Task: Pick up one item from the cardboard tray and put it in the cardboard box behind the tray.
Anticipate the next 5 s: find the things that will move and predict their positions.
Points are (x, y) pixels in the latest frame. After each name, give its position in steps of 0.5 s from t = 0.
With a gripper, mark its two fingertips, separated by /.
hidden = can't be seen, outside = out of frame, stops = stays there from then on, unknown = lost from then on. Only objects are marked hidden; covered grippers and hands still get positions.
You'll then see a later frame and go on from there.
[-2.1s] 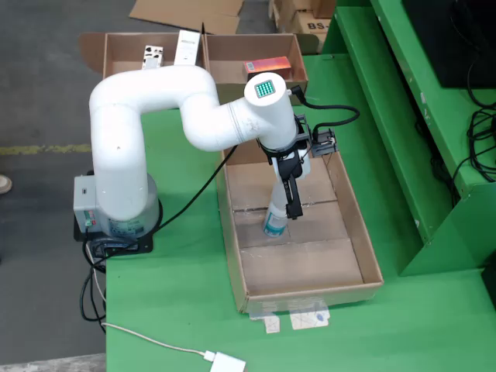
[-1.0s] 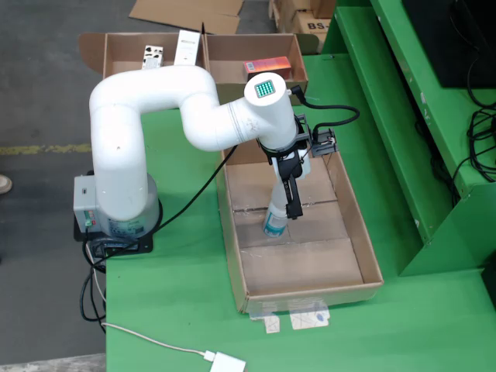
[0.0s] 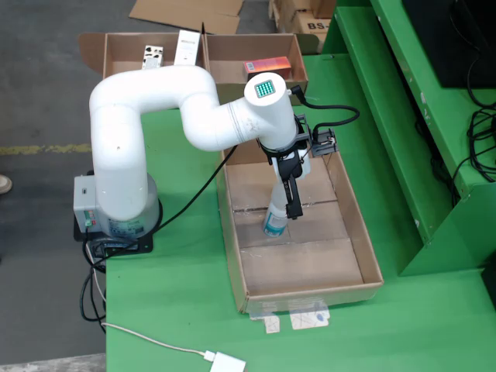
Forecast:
black two-finger gripper: (295, 217)/(288, 175) (295, 217)/(288, 175) (295, 217)/(288, 175) (295, 217)/(288, 175) (290, 221)/(284, 179) (287, 221)/(281, 179) (286, 223)/(280, 181) (286, 225)/(280, 184) (286, 228)/(280, 187) (285, 231)/(279, 190) (284, 233)/(279, 192)

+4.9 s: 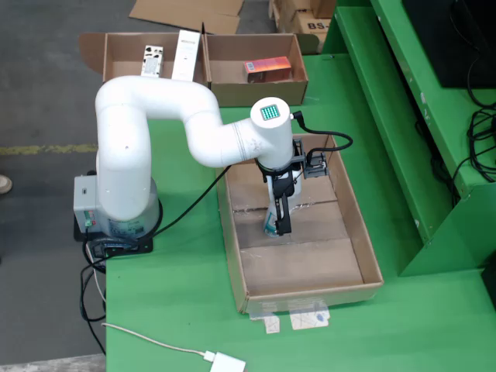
black two-finger gripper: (284, 233)/(278, 193) (286, 230)/(281, 190) (289, 228)/(283, 187) (293, 225)/(287, 184) (295, 227)/(289, 186) (296, 229)/(290, 188) (294, 231)/(289, 191) (292, 232)/(287, 192) (291, 233)/(286, 194) (291, 232)/(286, 195) (288, 222)/(285, 206)

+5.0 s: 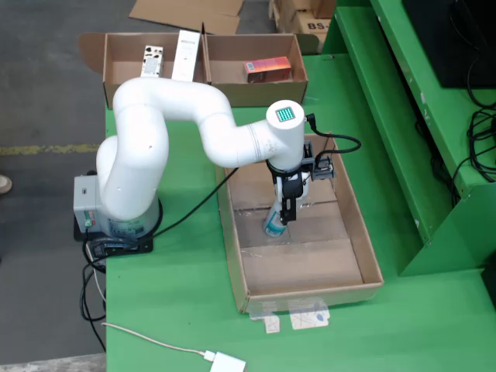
white bottle with teal label: (280, 215) (280, 215) (280, 215) (282, 212) (286, 207) (291, 202) (296, 193) (302, 182) (304, 171) (300, 162) (290, 149)
black two-finger gripper: (288, 222)/(285, 206) (288, 222)/(285, 206) (288, 222)/(285, 206) (289, 220)/(286, 203) (290, 215)/(288, 199) (292, 211)/(290, 195) (295, 202)/(292, 185) (298, 191)/(295, 175) (299, 181)/(296, 164) (296, 172)/(293, 155) (288, 155)/(287, 140)

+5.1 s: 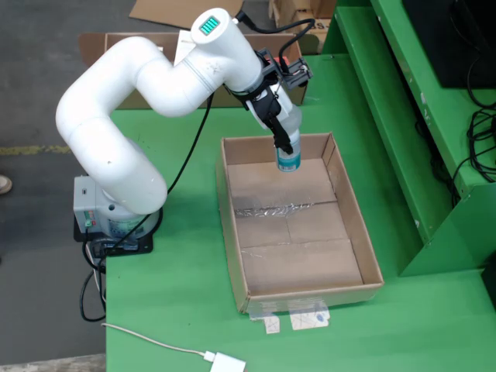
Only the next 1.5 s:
white bottle with teal label: (288, 146) (278, 134) (268, 125) (257, 112)
black two-finger gripper: (287, 152)/(285, 136) (280, 138)/(277, 123) (272, 126)/(267, 112) (262, 111)/(255, 98)

